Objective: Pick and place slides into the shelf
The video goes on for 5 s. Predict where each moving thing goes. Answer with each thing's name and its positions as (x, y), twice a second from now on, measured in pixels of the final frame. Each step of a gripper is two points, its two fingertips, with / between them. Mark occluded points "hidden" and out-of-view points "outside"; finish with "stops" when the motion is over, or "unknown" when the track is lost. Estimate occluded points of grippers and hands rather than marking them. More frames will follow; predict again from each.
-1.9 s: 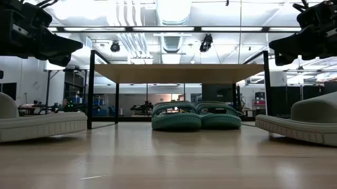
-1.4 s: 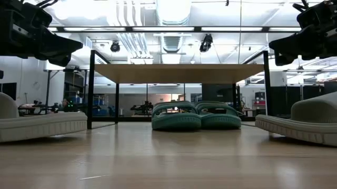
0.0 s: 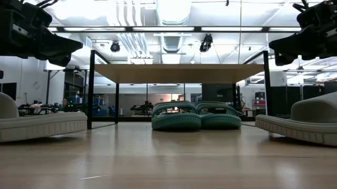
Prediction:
robot's left gripper: (80, 52)/(80, 52) (80, 52)/(80, 51) (80, 52)/(80, 51) (80, 52)/(80, 52) (80, 52)/(80, 52) (82, 23)/(82, 23) (89, 6)/outside (90, 4)/outside (88, 0)/outside stops
robot's right gripper: (269, 45)/(269, 45) (269, 45)/(269, 45) (269, 45)/(269, 45) (269, 42)/(269, 42) (268, 38)/(268, 38) (273, 12)/(273, 12) outside outside (270, 1)/(264, 10) (299, 15)/(297, 27) outside/(330, 15)

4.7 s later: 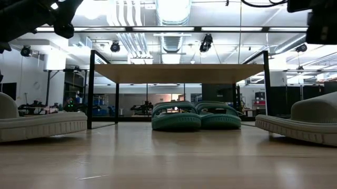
beige slide sandal: (314, 121) (314, 121) (314, 121) (314, 121) (314, 121) (313, 121) (312, 120) (312, 120) (311, 121) (310, 122) (301, 99)
robot's right gripper: (314, 8)/(312, 21) outside outside outside outside outside outside (332, 86)/outside (335, 98)/outside outside (316, 71)/(316, 71)

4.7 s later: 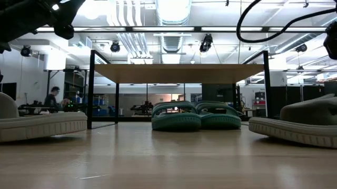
beige slide sandal: (310, 122) (295, 84) (277, 39) (264, 8) (261, 0) (261, 0) (259, 0) (257, 1) (259, 2) (260, 4) (261, 8)
robot's left gripper: (90, 2)/outside (90, 2)/outside (90, 3)/outside outside outside outside outside/(185, 4) outside/(193, 10) outside/(198, 15) outside/(207, 9) outside/(209, 6)
robot's right gripper: (335, 102)/(335, 103) (303, 49)/(303, 49) (278, 9)/(278, 9) outside outside outside outside outside outside outside outside

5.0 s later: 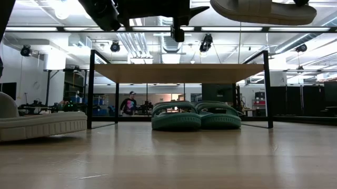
beige slide sandal: (261, 8) (259, 8) (256, 7) (254, 7) (253, 7) (253, 3) (242, 1) (215, 15) (212, 17) (211, 16) (210, 14)
robot's left gripper: outside/(209, 6) outside/(211, 9) outside/(214, 11) outside/(213, 13) outside/(213, 13) (215, 3)/(215, 4) (207, 9)/(207, 11) (191, 20)/(191, 21) (187, 21)/(187, 22) (184, 21)/(184, 22) (184, 22)/(184, 22)

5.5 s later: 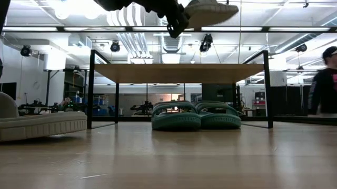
beige slide sandal: (209, 13) (210, 12) (212, 12) (212, 12) (211, 12) (211, 11) (215, 9) (224, 8) (226, 8) (217, 12) (215, 9)
robot's left gripper: (187, 17)/(187, 17) (186, 18)/(187, 19) (189, 15)/(189, 16) (188, 15)/(189, 16) (188, 15)/(188, 16) (188, 14)/(188, 15) (188, 15)/(188, 16) (183, 12)/(187, 18) (183, 6)/(185, 3) (171, 9)/(173, 2) (171, 17)/(172, 7)
robot's right gripper: outside outside outside outside outside outside/(207, 4) (207, 5)/(207, 5) (212, 7)/(212, 7) (217, 2)/(217, 2) (219, 7)/(219, 7) (219, 5)/(219, 5)

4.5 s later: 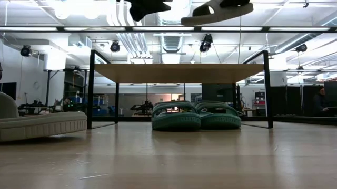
beige slide sandal: (217, 12) (215, 9) (214, 5) (216, 5) (217, 5) (216, 8) (211, 15) (203, 17) (193, 14) (189, 18) (188, 18)
robot's left gripper: (171, 9)/(173, 2) (171, 17)/(172, 7) (183, 18)/(183, 8) (186, 20)/(186, 9) (187, 15)/(187, 14) (187, 20)/(187, 19) (186, 22)/(187, 21) (180, 25)/(181, 24) (174, 27)/(174, 26) stops
robot's right gripper: (219, 7)/(219, 7) (219, 5)/(219, 5) (219, 2)/(219, 2) (220, 3)/(220, 3) (220, 1)/(220, 1) outside/(214, 1) outside outside outside (218, 0)/outside (199, 16)/(198, 11)

